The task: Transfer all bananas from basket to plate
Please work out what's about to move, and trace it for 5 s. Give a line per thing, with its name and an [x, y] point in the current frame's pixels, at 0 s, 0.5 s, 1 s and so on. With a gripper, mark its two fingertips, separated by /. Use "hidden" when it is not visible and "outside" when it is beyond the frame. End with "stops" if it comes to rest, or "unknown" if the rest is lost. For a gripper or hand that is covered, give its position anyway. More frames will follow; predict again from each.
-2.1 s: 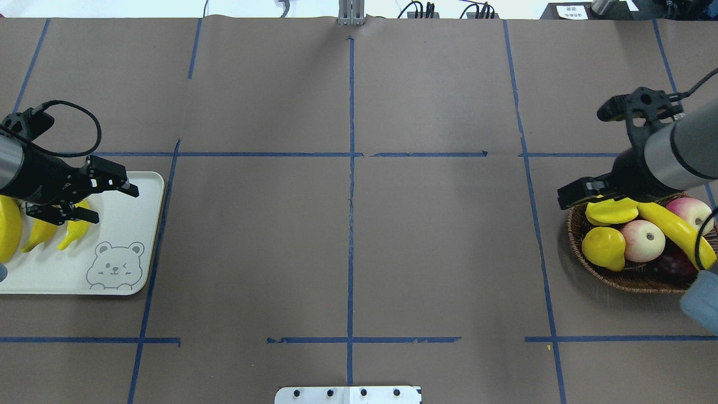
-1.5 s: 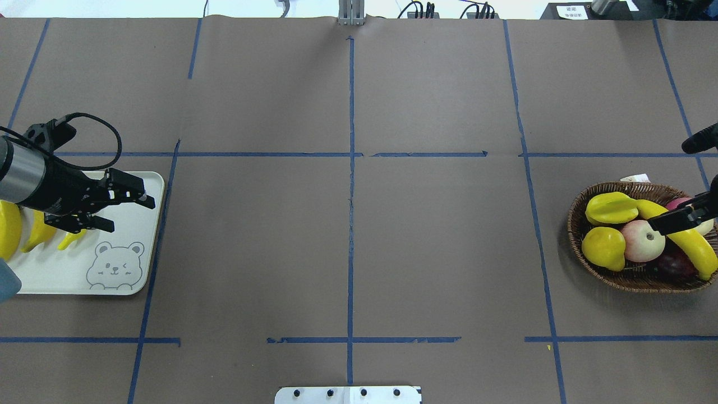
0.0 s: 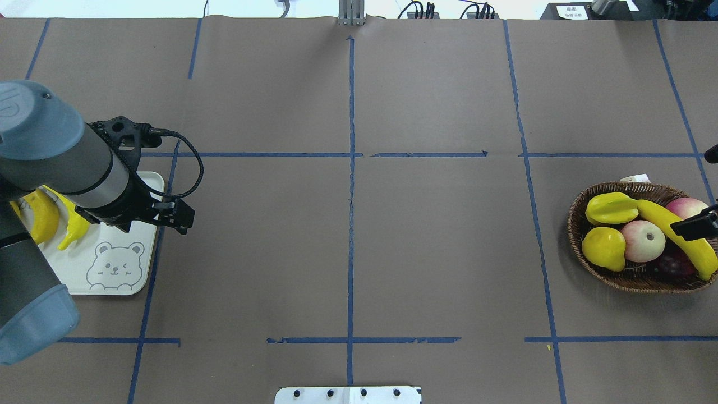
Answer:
yellow banana: [682, 235] [682, 235] [682, 235] [682, 235] [680, 235] [679, 235] [678, 234] [678, 232] [684, 221] [674, 207] [650, 191]
robot's left gripper: [132, 229]/[184, 231] [164, 240]/[215, 238] stops
robot's right gripper: [677, 228]/outside [677, 233]/[717, 212] [682, 256]/outside [687, 263]/outside [683, 261]/[712, 242] [685, 257]/[702, 245] [684, 256]/[700, 245] [684, 253]/[700, 242] [694, 240]/[711, 230] [680, 227]/[697, 217] [643, 209]/[659, 201]

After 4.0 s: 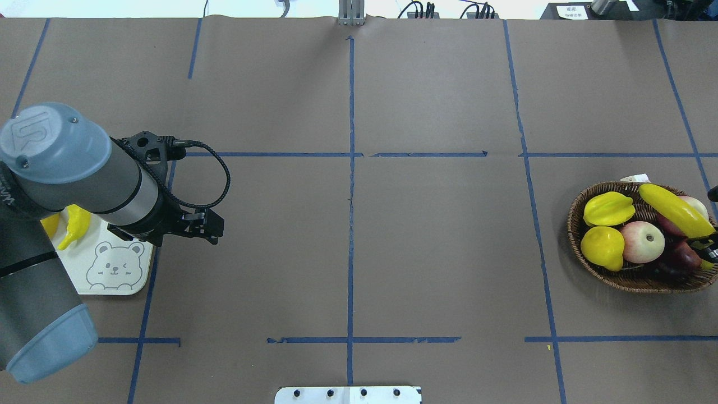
yellow banana: [684, 220] [673, 205] [647, 190] [595, 180] [543, 172] [507, 173] [473, 177] [442, 182] [417, 191] [392, 200] [370, 206]
robot's left gripper: [163, 241]/[214, 239] [164, 241]/[214, 239] [164, 241]/[215, 240] [165, 241]/[216, 239] [166, 241]/[216, 239] [166, 241]/[217, 239] [168, 241]/[219, 239] [178, 238]/[228, 234] [194, 233]/[243, 226] [214, 227]/[261, 216] [228, 225]/[275, 213]
robot's right gripper: [694, 239]/[711, 228] [678, 226]/[694, 215] [639, 208]/[655, 200] [586, 199]/[602, 193] [536, 189]/[552, 185] [497, 190]/[513, 187] [466, 192]/[483, 190] [434, 200]/[451, 199] [412, 211]/[429, 210] [385, 222]/[403, 220] [360, 226]/[379, 226]

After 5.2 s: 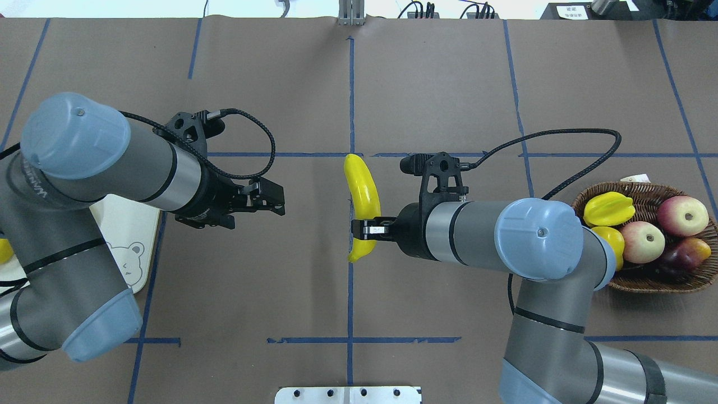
yellow banana: [363, 206] [355, 209] [345, 213] [337, 217] [332, 219] [327, 222] [322, 224] stops
robot's left gripper: [236, 223]/[281, 210] [260, 216]/[303, 198] [269, 214]/[311, 193] [277, 213]/[318, 189] [291, 208]/[329, 182] [293, 208]/[331, 182] [300, 210]/[336, 184] [306, 209]/[338, 187] [312, 206]/[337, 189] [320, 203]/[337, 191] [321, 202]/[337, 190]
robot's right gripper: [354, 227]/[372, 226] [345, 229]/[364, 229] [334, 233]/[353, 233] [325, 237]/[344, 237] [318, 239]/[337, 238] [314, 240]/[334, 241] [307, 241]/[327, 242] [306, 238]/[327, 239] [306, 240]/[326, 240] [305, 244]/[325, 245] [302, 245]/[326, 246]

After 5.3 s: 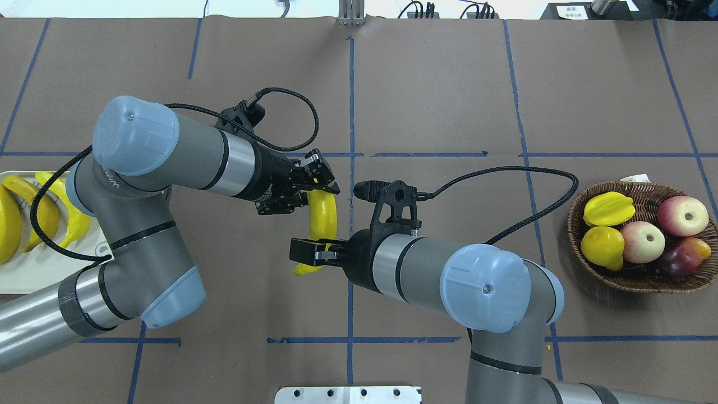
yellow banana: [321, 224] [319, 224] [306, 222] [276, 212] [243, 207] [206, 207] [134, 210] [100, 208] stops
robot's left gripper: [320, 202]/[336, 190] [317, 200]/[332, 188] [305, 199]/[320, 187] [273, 189]/[288, 177] [228, 185]/[243, 173] [192, 186]/[209, 175] [132, 184]/[151, 175] [101, 184]/[120, 177] [102, 184]/[118, 175] [91, 191]/[105, 180] [85, 194]/[100, 179]
robot's right gripper: [295, 245]/[336, 245] [298, 239]/[345, 240] [319, 237]/[366, 239] [348, 237]/[399, 240] [391, 216]/[442, 220] [443, 195]/[494, 195] [508, 190]/[557, 181] [578, 184]/[623, 168] [656, 177]/[697, 157] [668, 179]/[708, 158] [668, 178]/[708, 157]

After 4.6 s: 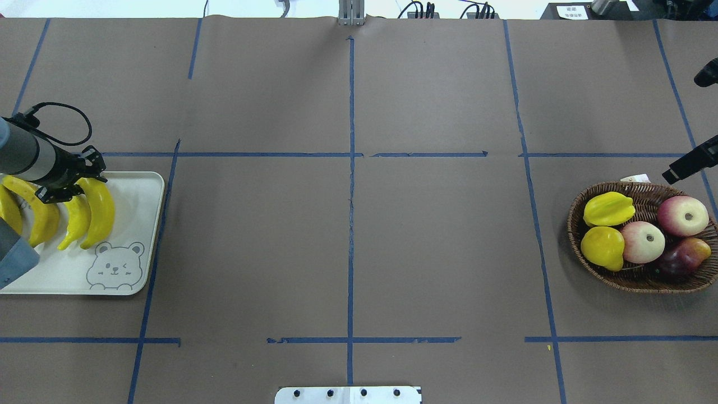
robot's left gripper: [90, 193]/[103, 181] [80, 194]/[101, 173] [69, 188]/[99, 157] [41, 186]/[78, 159] outside/[14, 179] outside outside outside outside outside outside
robot's right gripper: [668, 179]/[708, 158] [668, 178]/[708, 157] [668, 178]/[707, 157] [670, 177]/[710, 156] [701, 173]/outside outside outside outside stops

